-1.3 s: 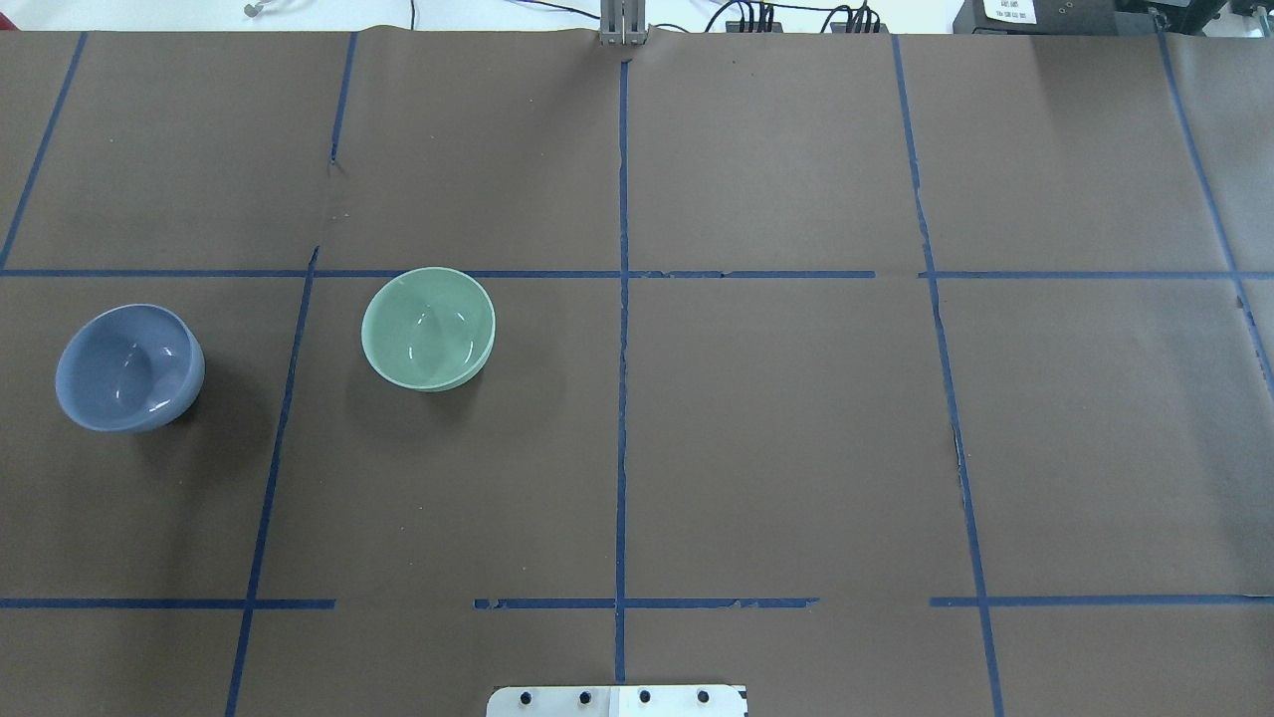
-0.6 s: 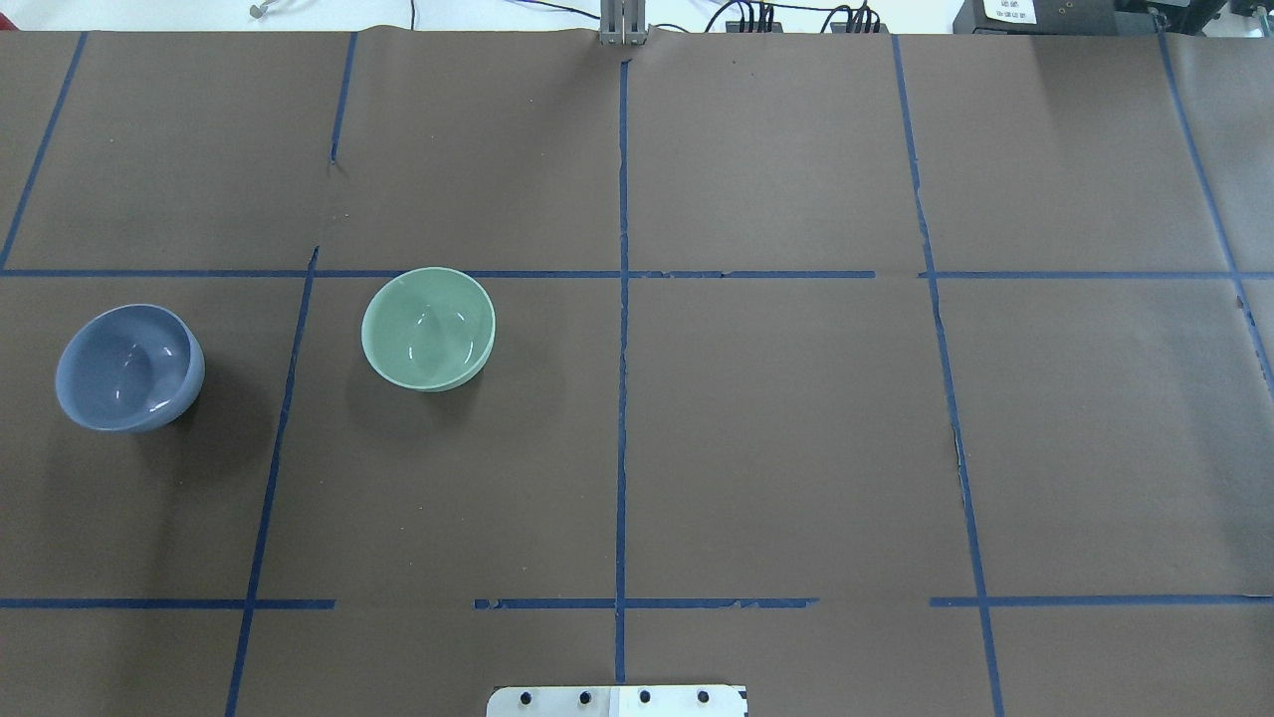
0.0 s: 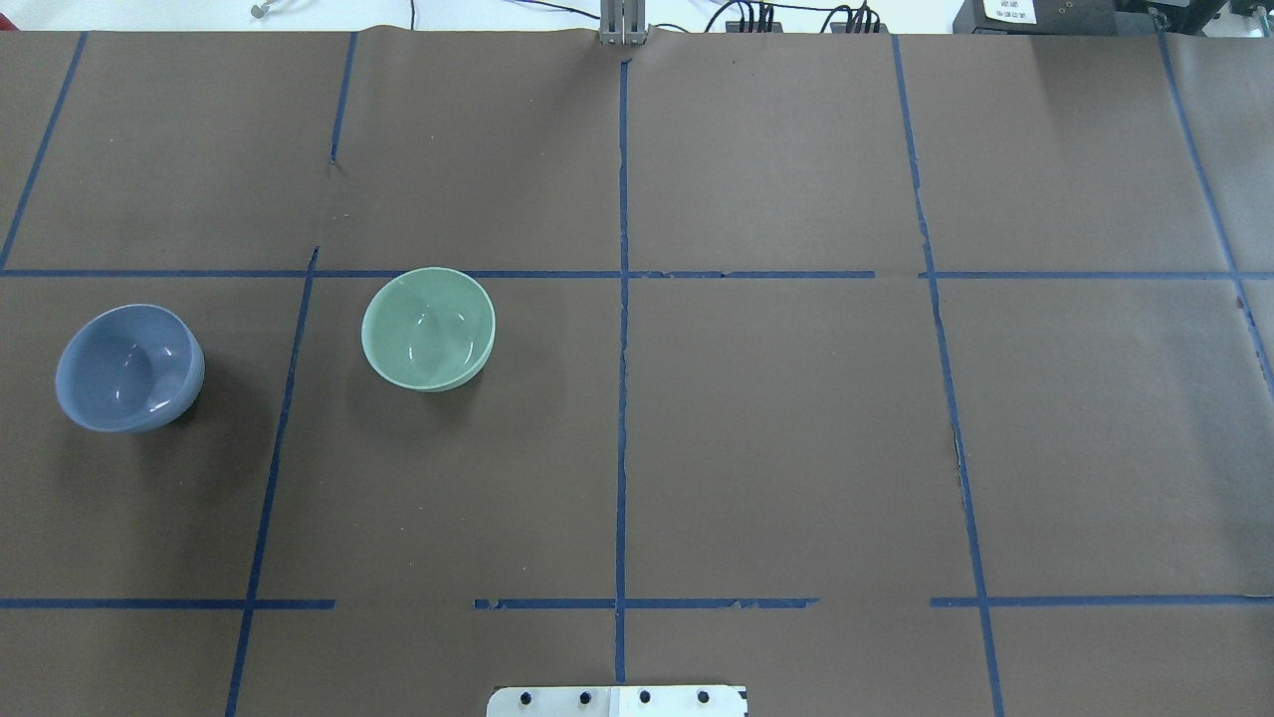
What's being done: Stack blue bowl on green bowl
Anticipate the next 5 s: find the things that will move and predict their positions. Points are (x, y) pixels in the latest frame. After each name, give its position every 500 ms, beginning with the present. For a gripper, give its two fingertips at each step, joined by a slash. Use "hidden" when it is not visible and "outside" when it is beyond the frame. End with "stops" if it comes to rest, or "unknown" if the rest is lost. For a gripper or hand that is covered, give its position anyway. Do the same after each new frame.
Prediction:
blue bowl: (129, 368) (129, 368) (129, 368) (129, 368) (112, 359) (62, 329) (23, 280) (52, 215) (229, 236) (370, 270) (406, 292)
robot's left gripper: outside outside/(14, 295) (11, 346)/(85, 344) (39, 364)/(105, 364) (79, 365)/(86, 365) (43, 361)/(46, 361) outside outside (188, 256)/(192, 255) (315, 291)/(318, 290) (347, 315)/(351, 314)

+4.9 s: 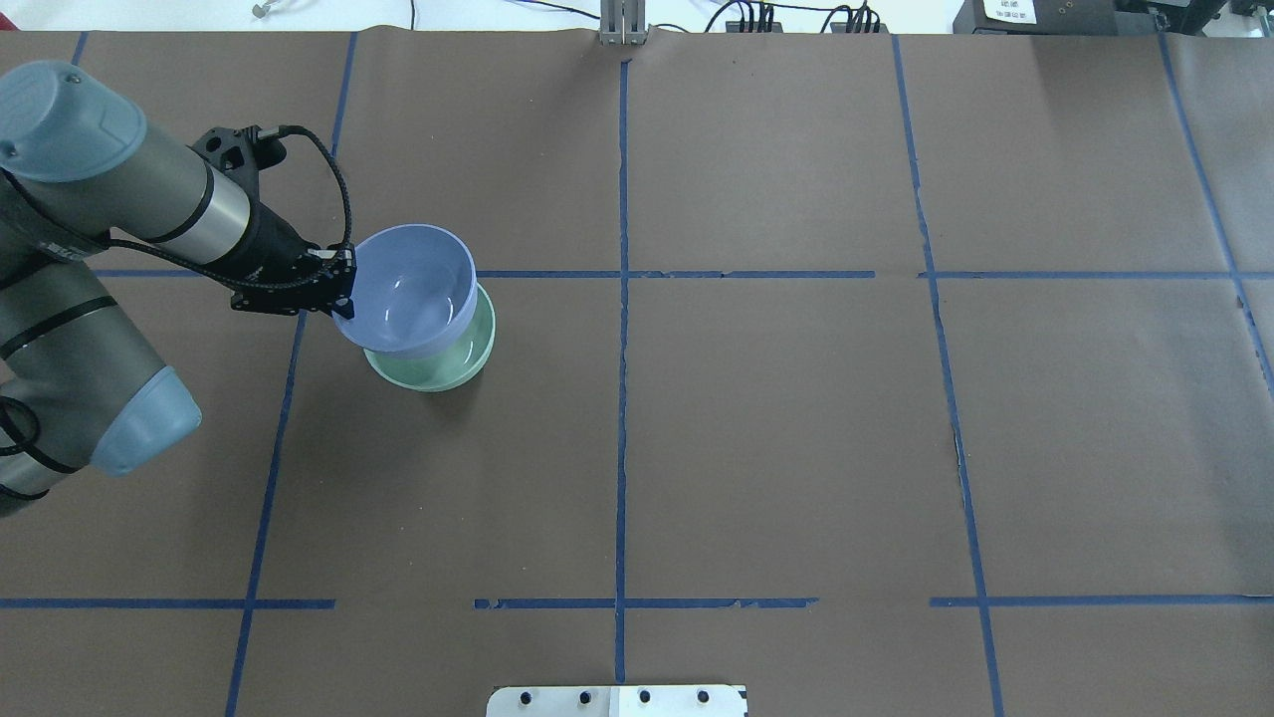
blue bowl: (406, 291) (411, 303) (422, 323) stops
robot's left gripper: (345, 313)/(349, 312) (349, 321)/(354, 319) (332, 331)/(377, 319) (282, 278)/(358, 267) (65, 132)/(152, 146) outside outside outside stops

